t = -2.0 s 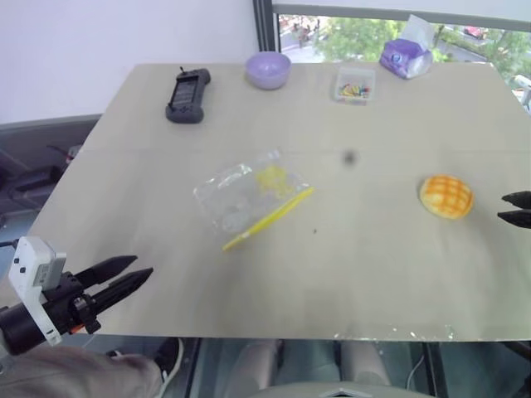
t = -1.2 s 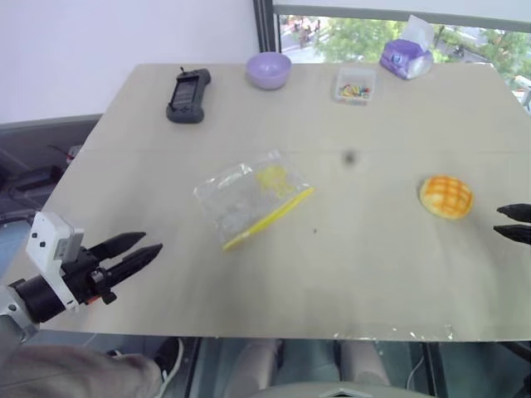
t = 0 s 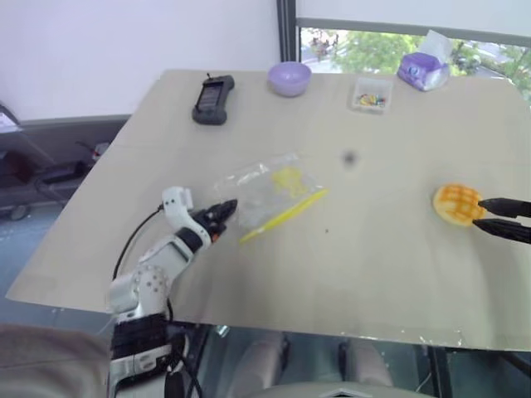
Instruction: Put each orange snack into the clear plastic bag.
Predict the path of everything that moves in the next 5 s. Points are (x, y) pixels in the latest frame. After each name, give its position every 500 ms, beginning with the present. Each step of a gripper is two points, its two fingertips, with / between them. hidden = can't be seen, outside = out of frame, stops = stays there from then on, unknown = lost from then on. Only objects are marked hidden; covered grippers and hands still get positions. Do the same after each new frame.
clear plastic bag with yellow zipper: (270, 194) (298, 188) (305, 167) (304, 169) (294, 168) (285, 167) (286, 159) (285, 157) stops
round orange bun: (460, 205) (457, 204) (451, 199) (448, 199) (446, 198) (440, 196) stops
left gripper: (236, 200)/(237, 204) (257, 194)/(258, 197) (271, 153)/(273, 156) (269, 158)/(270, 160) (263, 155)/(265, 158) (268, 158)/(270, 160) (266, 153)/(267, 156) (267, 155)/(268, 157) (267, 158)/(269, 160) (261, 160)/(263, 163) (258, 193)/(270, 210)
right gripper: (478, 203)/(472, 221) (429, 197)/(421, 214) (358, 187)/(350, 210) (331, 190)/(327, 211) (334, 172)/(328, 191) (319, 172)/(312, 192) (323, 159)/(316, 178) (319, 160)/(314, 173) (304, 171)/(304, 175) (314, 163)/(314, 167) (314, 160)/(314, 164)

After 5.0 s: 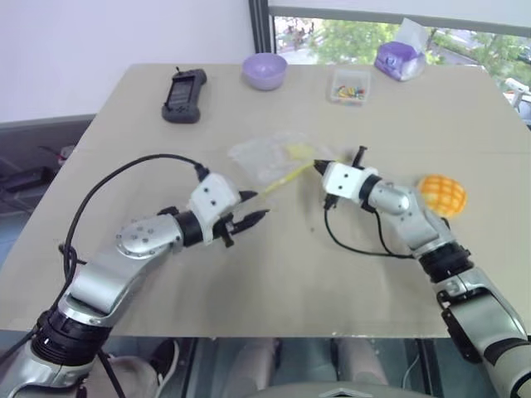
clear plastic bag with yellow zipper: (281, 158) (280, 158) (280, 158) (284, 158) (291, 159) (302, 161) (309, 161) (313, 159) (309, 159) (313, 159) (320, 162)
left gripper: (258, 193)/(270, 210) (264, 183)/(276, 199) (267, 181)/(278, 197) (271, 187)/(275, 192) (273, 187)/(275, 189) (275, 184)/(276, 187) (279, 181)/(281, 185) (283, 178)/(285, 182) (285, 180)/(287, 184) (287, 182)/(290, 185) (289, 183)/(291, 186)
right gripper: (314, 160)/(314, 164) (312, 160)/(312, 164) (312, 160)/(312, 164) (313, 160)/(313, 164) (320, 156)/(317, 166) (332, 148)/(324, 168) (325, 150)/(317, 169) (333, 163)/(329, 168) (326, 167)/(324, 172) (328, 162)/(325, 166) (333, 167)/(330, 171)

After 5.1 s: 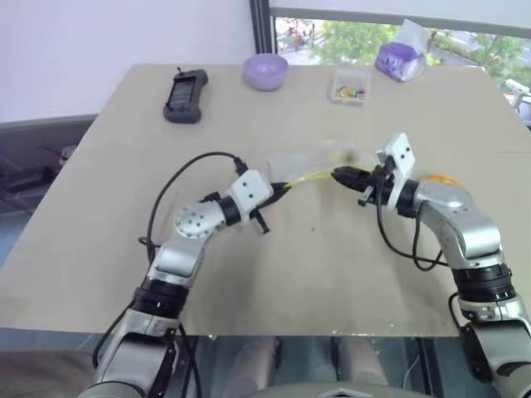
right gripper: (334, 169)/(331, 173) (338, 160)/(335, 165) (338, 151)/(334, 160) (342, 139)/(336, 153) (344, 144)/(341, 150) (345, 149)/(341, 157) (350, 159)/(334, 187) (343, 177)/(340, 181) (340, 166)/(338, 169) (340, 161)/(335, 175) (345, 160)/(338, 187)

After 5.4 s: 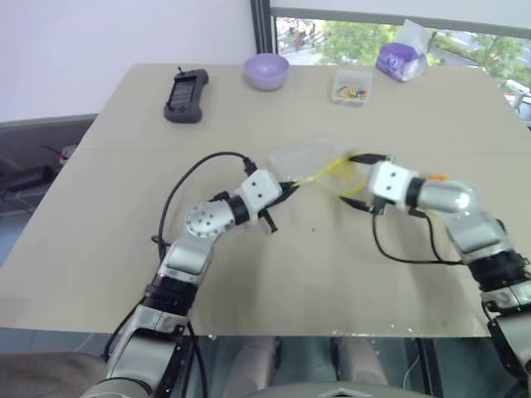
round orange bun: (442, 196) (443, 197) (442, 196) (435, 196) (410, 191) (385, 187) (368, 187) (364, 194) (362, 187) (360, 179) (337, 167)
left gripper: (297, 182)/(300, 186) (293, 180)/(296, 184) (292, 181)/(294, 184) (292, 182)/(294, 185) (293, 183)/(296, 187) (295, 185)/(298, 189) (300, 188)/(303, 191) (302, 188)/(304, 192) (305, 190)/(308, 194) (312, 194)/(314, 198) (315, 195)/(318, 198)
right gripper: (348, 158)/(339, 197) (408, 157)/(394, 179) (440, 187)/(432, 187) (431, 189)/(420, 194) (408, 183)/(400, 191) (385, 178)/(381, 189) (367, 178)/(363, 188) (363, 185)/(358, 195) (361, 179)/(357, 188) (359, 172)/(356, 177) (339, 162)/(336, 167)

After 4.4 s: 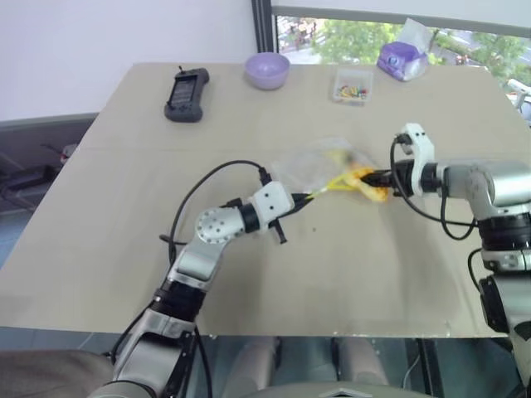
clear plastic bag with yellow zipper: (324, 167) (319, 160) (309, 164) (307, 165) (312, 161) (329, 173) (337, 176) (337, 175) (337, 175) (337, 175) (337, 166)
round orange bun: (365, 182) (340, 168) (327, 164) (327, 163) (331, 156) (346, 172) (348, 180) (347, 180) (346, 180) (346, 180) (342, 171)
left gripper: (311, 194)/(314, 198) (314, 195)/(317, 199) (318, 194)/(321, 197) (321, 192)/(324, 197) (323, 192)/(325, 196) (322, 191)/(323, 195) (320, 190)/(323, 193) (320, 190)/(323, 193) (320, 190)/(323, 193) (320, 189)/(322, 193) (313, 168)/(316, 172)
right gripper: (363, 174)/(360, 179) (343, 163)/(340, 169) (326, 158)/(323, 163) (325, 156)/(321, 160) (331, 147)/(324, 155) (356, 161)/(341, 186) (402, 184)/(394, 215) (392, 169)/(383, 202) (389, 158)/(383, 189) (386, 167)/(384, 179) (394, 163)/(391, 175)

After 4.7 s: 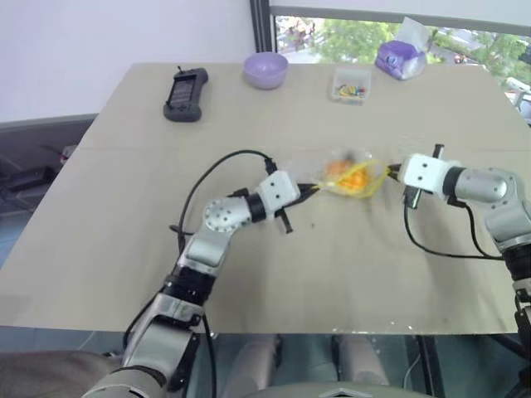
clear plastic bag with yellow zipper: (337, 173) (336, 161) (336, 151) (336, 153) (335, 153) (332, 152) (334, 140) (339, 108) (346, 176) (348, 179) (350, 181)
round orange bun: (348, 177) (338, 166) (331, 157) (332, 156) (331, 155) (333, 155) (339, 141) (357, 108) (362, 176) (365, 179) (368, 182)
left gripper: (317, 185)/(319, 188) (311, 157)/(313, 161) (307, 135)/(309, 140) (309, 141)/(312, 145) (308, 143)/(311, 147) (308, 142)/(311, 146) (301, 126)/(305, 130) (289, 93)/(294, 97) (306, 194)/(310, 198) (312, 197)/(315, 201) (317, 199)/(320, 204)
right gripper: (387, 167)/(387, 173) (398, 161)/(394, 176) (402, 157)/(394, 178) (382, 157)/(376, 176) (379, 150)/(373, 167) (373, 150)/(371, 156) (383, 124)/(380, 129) (397, 75)/(394, 83) (393, 168)/(388, 181) (361, 173)/(357, 191) (330, 178)/(326, 201)

